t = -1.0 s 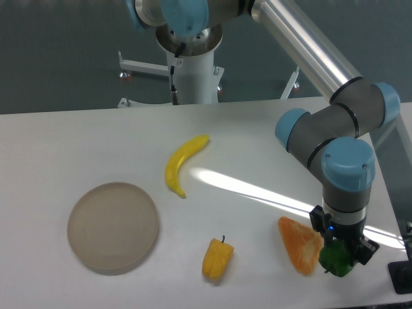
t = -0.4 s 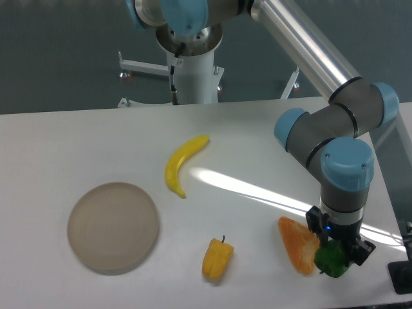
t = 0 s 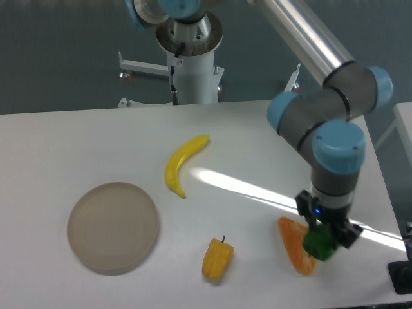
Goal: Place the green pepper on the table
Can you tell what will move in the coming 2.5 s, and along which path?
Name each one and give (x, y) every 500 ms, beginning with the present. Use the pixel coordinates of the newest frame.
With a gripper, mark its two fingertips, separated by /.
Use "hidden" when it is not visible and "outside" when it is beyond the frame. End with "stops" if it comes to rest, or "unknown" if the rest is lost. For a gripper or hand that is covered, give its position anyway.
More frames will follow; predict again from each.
green pepper: (320, 243) (270, 200) (230, 192) (217, 201) (217, 204) (220, 206)
gripper: (332, 244)/(323, 238) (275, 198)/(268, 193) (234, 192)/(227, 187) (223, 201)/(217, 196) (225, 204)/(217, 198) (241, 210)/(214, 190)

